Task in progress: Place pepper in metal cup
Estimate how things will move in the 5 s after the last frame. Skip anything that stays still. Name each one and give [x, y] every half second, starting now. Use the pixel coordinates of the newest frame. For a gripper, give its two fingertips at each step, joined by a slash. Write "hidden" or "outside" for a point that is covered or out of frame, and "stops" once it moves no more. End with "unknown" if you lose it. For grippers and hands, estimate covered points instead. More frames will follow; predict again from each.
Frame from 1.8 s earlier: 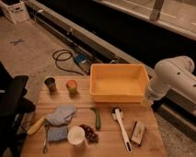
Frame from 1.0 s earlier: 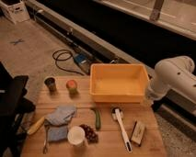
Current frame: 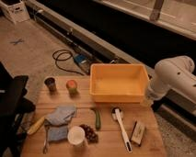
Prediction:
robot's right gripper: [142, 108]/[145, 97] [141, 108]/[144, 97] [124, 106]/[126, 94] [103, 104]/[103, 91] [97, 105]/[96, 92] [97, 105]/[96, 92] [92, 109]/[92, 102] [91, 120]/[89, 104] [92, 123]/[91, 104] [95, 124]/[96, 105] [95, 123]/[97, 106]

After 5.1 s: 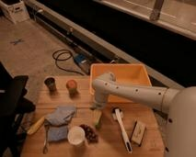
green pepper: [97, 118] [97, 118] [95, 117] [88, 112] [80, 101] [74, 89] [64, 79] [63, 79] [58, 76] [49, 73] [45, 73]
robot's right gripper: [95, 123]/[98, 106] [94, 124]/[99, 110] [96, 119]/[98, 114] [93, 113]/[93, 111] [85, 101]/[85, 100] [81, 90]/[81, 89] [72, 80]/[72, 79] [72, 80]/[72, 79] [64, 76]/[64, 75] [54, 73]/[54, 72] [52, 73]/[52, 72]

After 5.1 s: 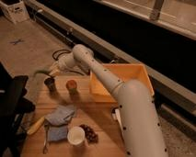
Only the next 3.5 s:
green pepper: [44, 73] [43, 74] [43, 76] [43, 77] [43, 78] [43, 79] [43, 79] hidden
robot's right gripper: [52, 73]/[52, 72] [51, 74]/[51, 73] [50, 76]/[50, 75] [50, 78]/[50, 77] [49, 79]/[49, 77] [50, 85]/[49, 74] [51, 87]/[50, 72] [51, 86]/[50, 71]

